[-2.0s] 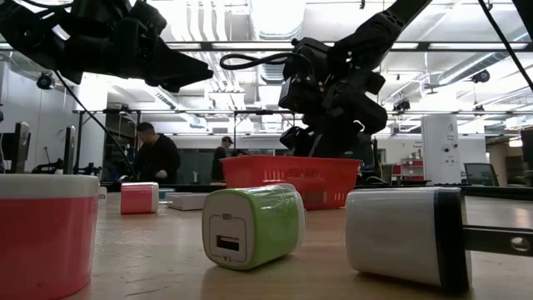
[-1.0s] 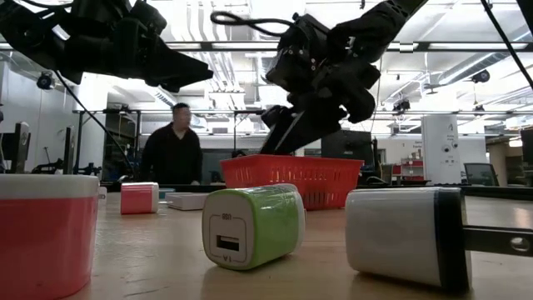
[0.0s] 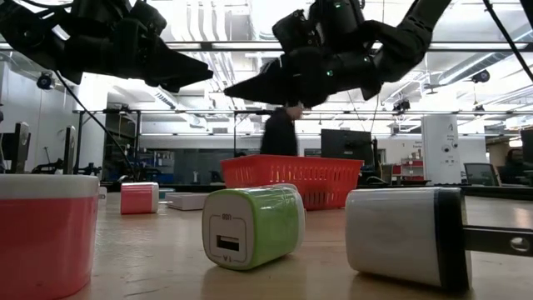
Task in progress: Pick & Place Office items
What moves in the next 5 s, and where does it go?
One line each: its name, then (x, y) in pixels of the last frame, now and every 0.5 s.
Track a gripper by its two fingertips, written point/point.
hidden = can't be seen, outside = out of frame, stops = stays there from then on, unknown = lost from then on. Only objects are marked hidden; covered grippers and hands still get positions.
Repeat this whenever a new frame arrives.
robot's left gripper: (213, 75)/(207, 69) (210, 78)/(203, 72) (211, 86)/(203, 80) (225, 100)/(214, 92) (206, 117)/(191, 108) (173, 134)/(161, 119) (156, 170)/(145, 156) (149, 187)/(140, 177) (142, 198)/(133, 191) (136, 212)/(124, 208) (143, 211)/(136, 210)
robot's right gripper: (225, 91)/(225, 91) (273, 54)/(273, 54) (330, 52)/(330, 52) (349, 67)/(349, 67) (351, 76)/(351, 76) (353, 82)/(353, 82) (354, 86)/(354, 86) stops

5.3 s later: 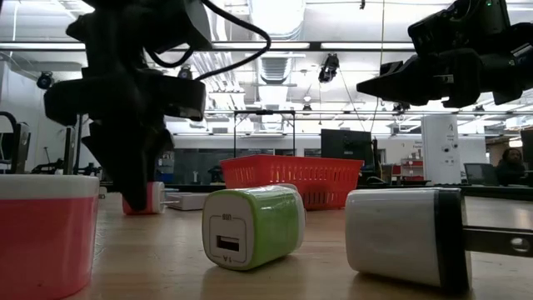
pink and white USB charger: (143, 198) (167, 187) (197, 145) (227, 104) (246, 85) (260, 90) (280, 128) (282, 155) (280, 162) (278, 168) hidden
robot's left gripper: (147, 209)/(139, 211) (173, 195)/(164, 198) (211, 155)/(205, 156) (240, 108)/(237, 107) (259, 70)/(257, 67) (265, 88)/(264, 85) (284, 133)/(284, 133) (283, 162)/(281, 163) (279, 175)/(276, 176) (281, 174)/(277, 175) (286, 168)/(282, 169)

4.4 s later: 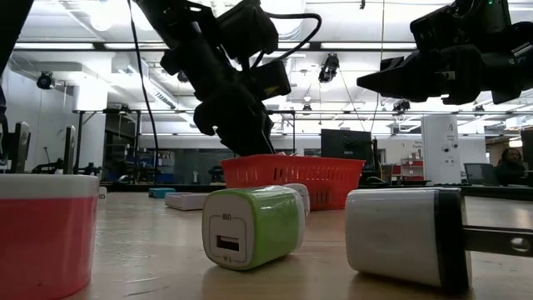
robot's left gripper: (280, 174)/(277, 175) (284, 170)/(280, 171) (288, 167)/(283, 168) (299, 144)/(295, 147) (291, 121)/(285, 122) (261, 108)/(247, 105) (267, 88)/(242, 86) (286, 139)/(255, 143) (294, 172)/(257, 182) (303, 174)/(264, 187) (303, 194)/(266, 209)
robot's right gripper: (356, 84)/(356, 84) (356, 85)/(356, 85) (357, 88)/(357, 88) (358, 94)/(358, 94) (365, 87)/(365, 87) (373, 97)/(371, 98) (379, 95)/(360, 108) (388, 108)/(365, 122) (394, 117)/(370, 130) stops

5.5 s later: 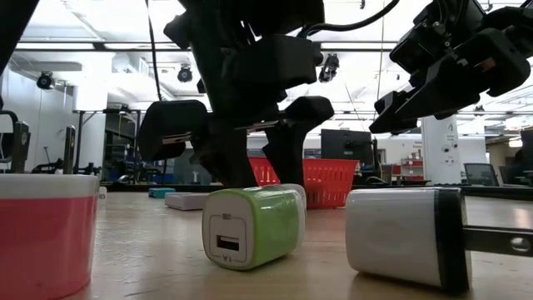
pale pink USB charger: (283, 203) (282, 203) (287, 180) (293, 143) (300, 106) (301, 93) (298, 96) (287, 129) (274, 150) (261, 161) hidden
robot's left gripper: (297, 201)/(261, 216) (288, 206)/(266, 214) (291, 206)/(271, 214) (314, 197)/(296, 207) (316, 126)/(304, 132) (307, 85)/(302, 86) (301, 98)/(301, 99) (286, 140)/(288, 139) (273, 155)/(274, 156) (258, 170)/(257, 172) (258, 172)/(255, 173)
robot's right gripper: (396, 118)/(372, 131) (396, 118)/(372, 131) (396, 118)/(371, 131) (396, 118)/(372, 132) (395, 117)/(370, 130) (377, 82)/(353, 95) (370, 53)/(350, 64) (374, 57)/(355, 67) stops

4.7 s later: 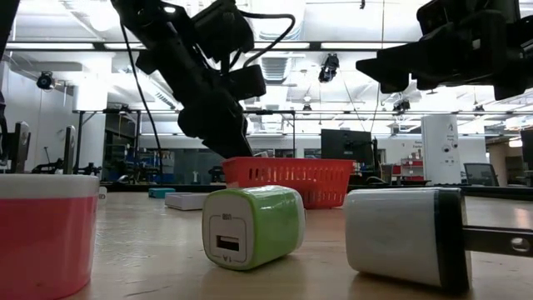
white and black USB charger: (412, 239) (412, 239) (412, 239) (412, 239) (412, 239) (412, 239) (412, 239) (412, 239) (442, 243) (462, 246) (462, 246)
robot's left gripper: (258, 172)/(256, 173) (258, 173)/(254, 174) (267, 161)/(263, 163) (269, 153)/(264, 156) (270, 109)/(266, 111) (239, 95)/(233, 93) (228, 98)/(220, 98) (228, 98)/(220, 97) (227, 95)/(217, 95) (226, 92)/(214, 92) (226, 92)/(213, 93)
robot's right gripper: (375, 57)/(355, 67) (375, 57)/(355, 67) (374, 58)/(355, 68) (375, 62)/(355, 72) (396, 50)/(365, 66) (430, 35)/(389, 64) (432, 87)/(374, 124) outside/(415, 127) (445, 167)/(371, 210) (421, 258)/(362, 250) (531, 284)/(413, 258)

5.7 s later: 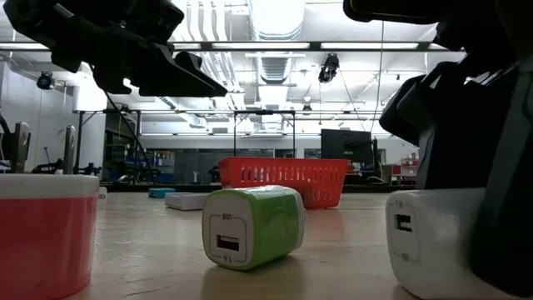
white and black USB charger: (462, 247) (426, 189) (390, 130) (339, 86) (298, 58) (299, 99) (299, 139) (302, 155) (306, 157) hidden hidden
robot's left gripper: (226, 93)/(213, 93) (226, 92)/(213, 93) (227, 89)/(215, 89) (228, 88)/(216, 87) (229, 83)/(218, 82) (232, 76)/(221, 74) (235, 67)/(225, 64) stops
robot's right gripper: (490, 281)/(426, 262) (477, 272)/(429, 255) (367, 152)/(342, 156) (267, 50)/(257, 75) (294, 50)/(285, 62) (305, 103)/(302, 107) (294, 142)/(292, 144) (300, 157)/(297, 159) (304, 160)/(301, 163) (305, 162)/(302, 165) (289, 177)/(286, 178)

